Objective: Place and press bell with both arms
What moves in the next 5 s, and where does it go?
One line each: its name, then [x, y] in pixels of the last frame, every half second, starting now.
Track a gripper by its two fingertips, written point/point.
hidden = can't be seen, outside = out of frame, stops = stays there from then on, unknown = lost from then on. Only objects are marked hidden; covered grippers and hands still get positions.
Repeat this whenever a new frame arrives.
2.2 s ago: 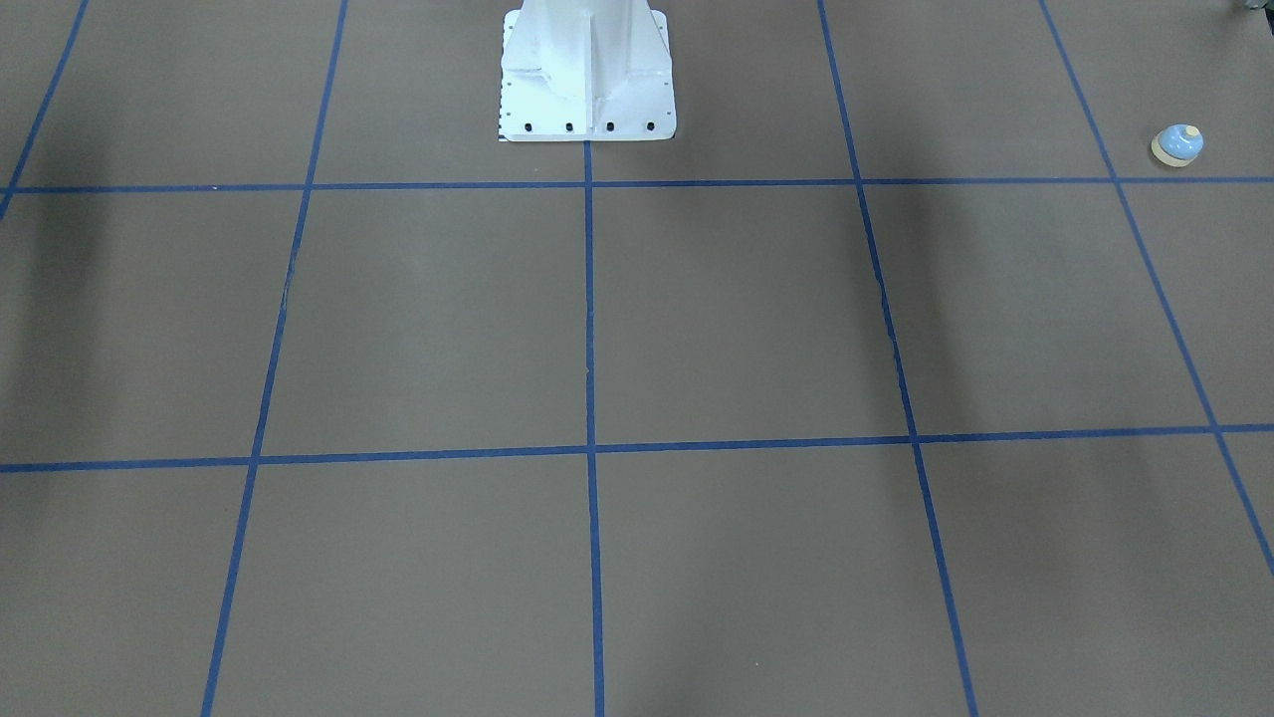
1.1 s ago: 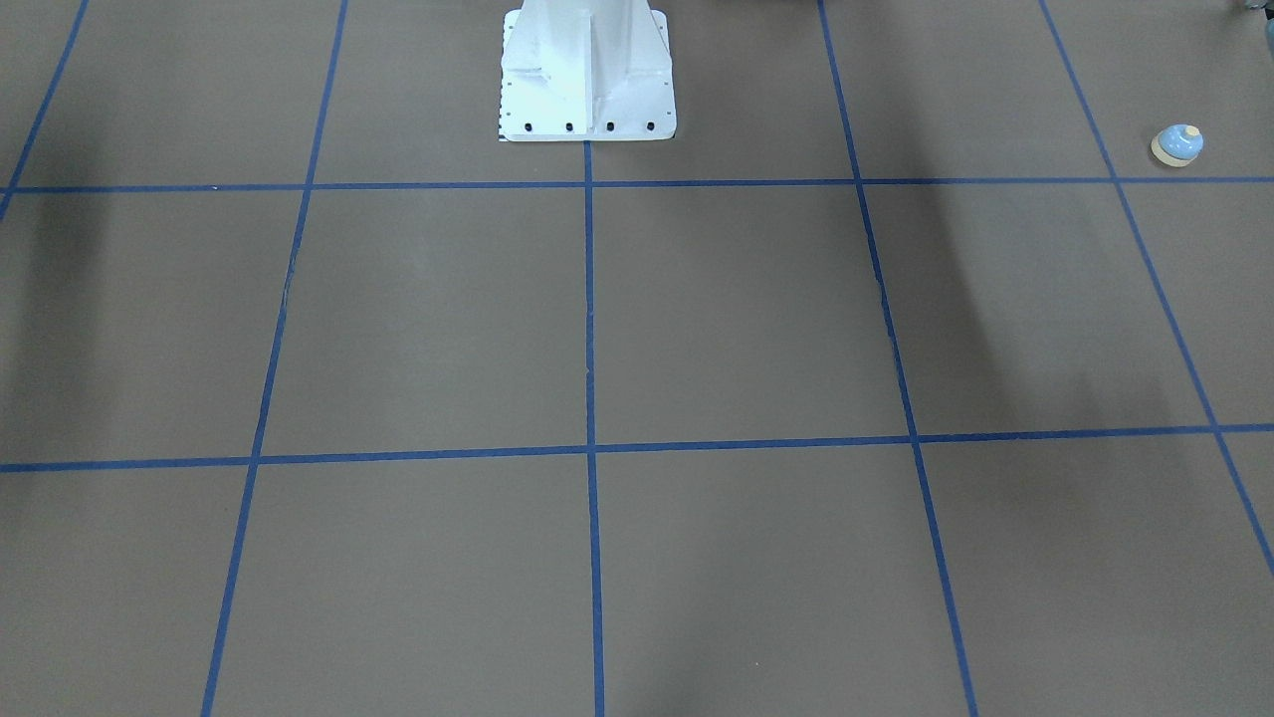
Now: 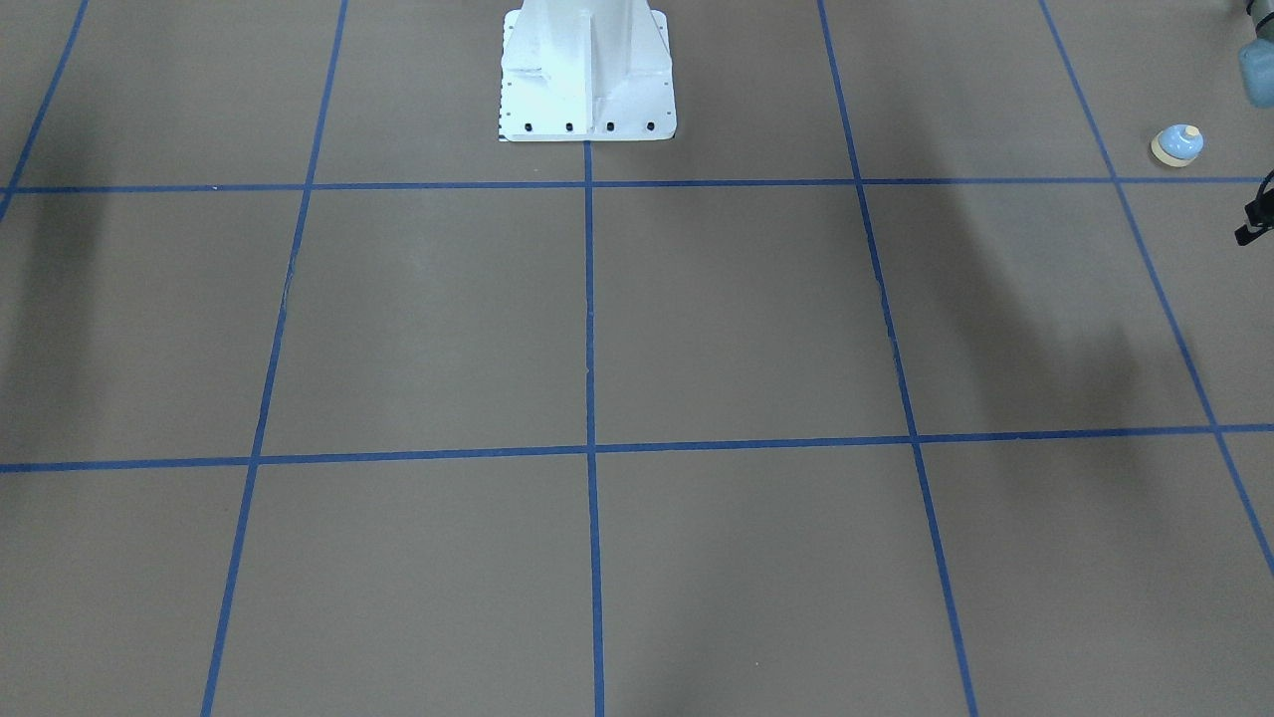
small blue bell: [1176, 145] [1176, 145] [1176, 145] [1176, 145] [1176, 145] [1176, 145] [1176, 145] [1176, 145] [1173, 146] [1152, 150] [1130, 154]
robot's left gripper: outside/[1241, 241] [1254, 233]/[1194, 231] [1233, 193]/[1178, 195] [1220, 159]/[1167, 158] [1210, 149]/[1157, 145] [1207, 147]/[1153, 143] [1207, 144]/[1153, 140] [1208, 148]/[1154, 144] [1207, 149]/[1155, 145] [1193, 154]/[1154, 150] [1171, 149]/[1129, 144]

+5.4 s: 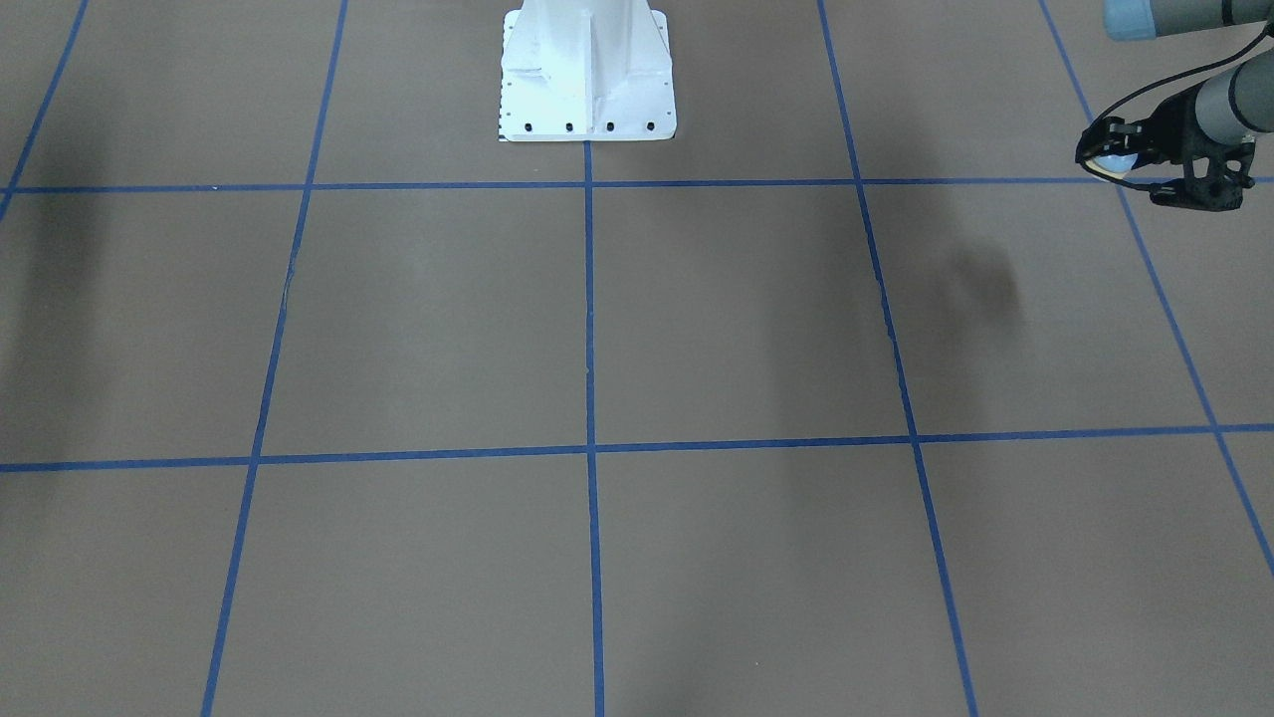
small blue bell: [1113, 157] [980, 235] hidden hidden hidden hidden hidden hidden hidden hidden hidden
robot's left gripper: [1127, 162]/[1081, 156] [1007, 233]/[956, 228] [781, 297]/[726, 296] [643, 344]/[591, 348] [615, 338]/[566, 343] [612, 333]/[563, 337] stops

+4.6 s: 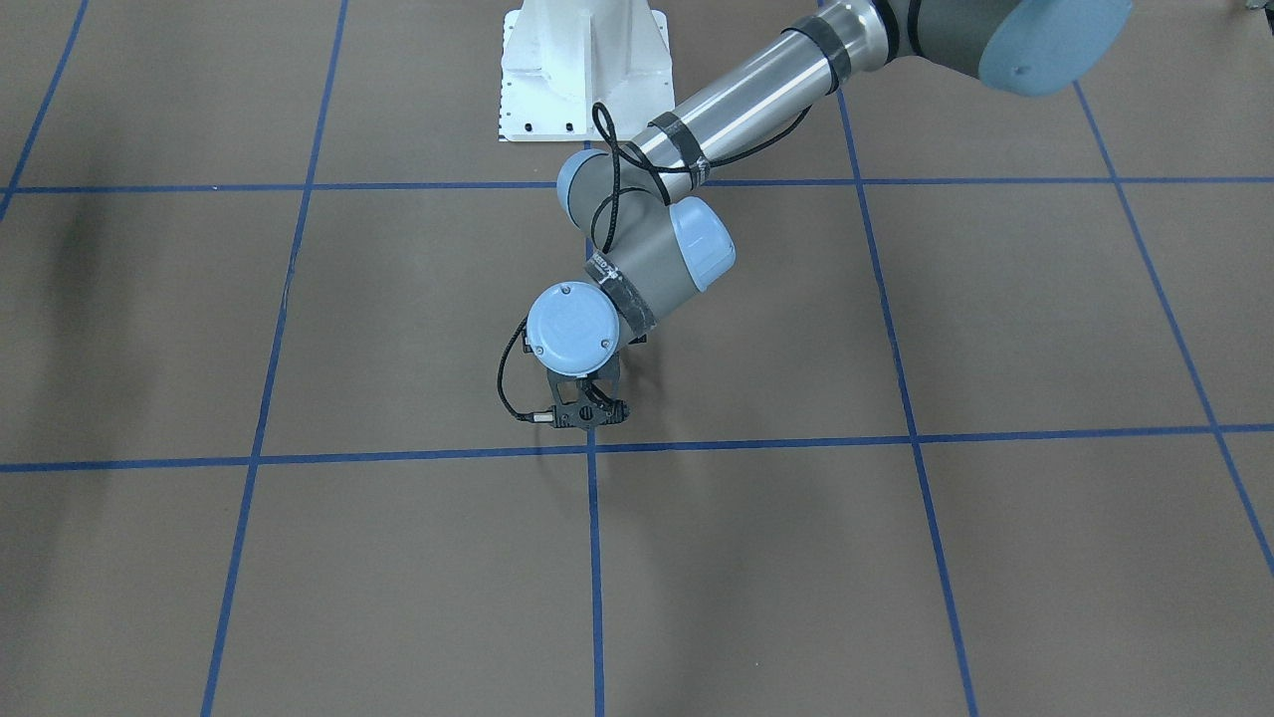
robot's left gripper: [612, 333]/[564, 336] [615, 332]/[558, 335] [601, 330]/[538, 332] [651, 322]/[584, 326] [809, 295]/[745, 295] [928, 278]/[865, 274] [981, 273]/[917, 268] [984, 273]/[920, 269] [985, 272]/[921, 268] [986, 269]/[922, 264] [996, 268]/[931, 262]
robot's right gripper: outside outside [73, 332]/outside [297, 349]/[218, 360] [494, 315]/[422, 318] [567, 305]/[532, 303] [594, 314]/[594, 314] [589, 316]/[589, 316] [588, 320]/[588, 320] [581, 318]/[581, 318] [422, 318]/[422, 318]

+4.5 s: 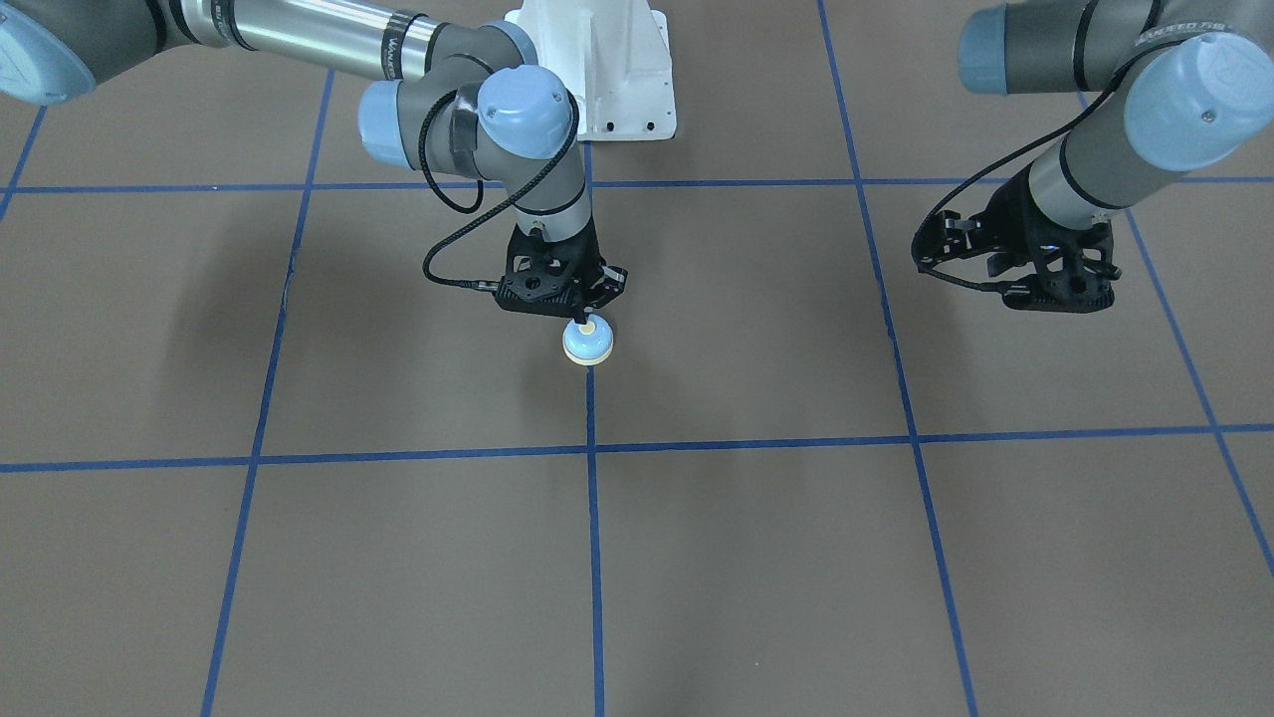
robot's left gripper: [986, 269]/[922, 264] [993, 267]/[929, 262] [1085, 276]/[1016, 263] [1263, 278]/[1183, 259] outside outside outside stops
robot's right gripper: [584, 319]/[584, 319] [439, 317]/[439, 317] [160, 313]/[160, 313] outside outside outside outside outside outside stops

